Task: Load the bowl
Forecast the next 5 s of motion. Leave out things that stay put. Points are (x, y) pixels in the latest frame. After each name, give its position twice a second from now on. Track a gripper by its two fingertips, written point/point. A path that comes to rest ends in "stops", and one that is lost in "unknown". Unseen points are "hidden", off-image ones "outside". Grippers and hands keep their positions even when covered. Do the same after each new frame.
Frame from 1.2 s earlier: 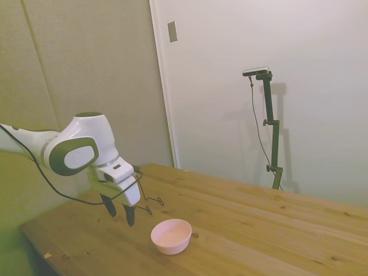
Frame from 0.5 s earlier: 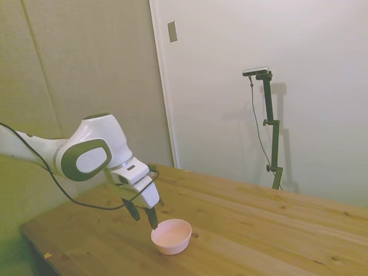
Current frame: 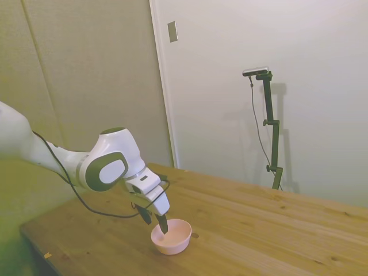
pink bowl: (171, 236) (172, 237) (172, 237) (174, 237) (177, 236) (170, 209) (159, 186) (150, 183) (146, 184) (144, 186) (142, 189)
gripper: (166, 231)/(151, 223) (172, 238)/(157, 229) (170, 238)/(159, 231) (168, 238)/(162, 235) (167, 233)/(167, 233) (162, 204)/(162, 204) (152, 180)/(152, 180) (137, 171)/(137, 171) (140, 177)/(140, 177) (136, 175)/(136, 175) (135, 178)/(135, 178)

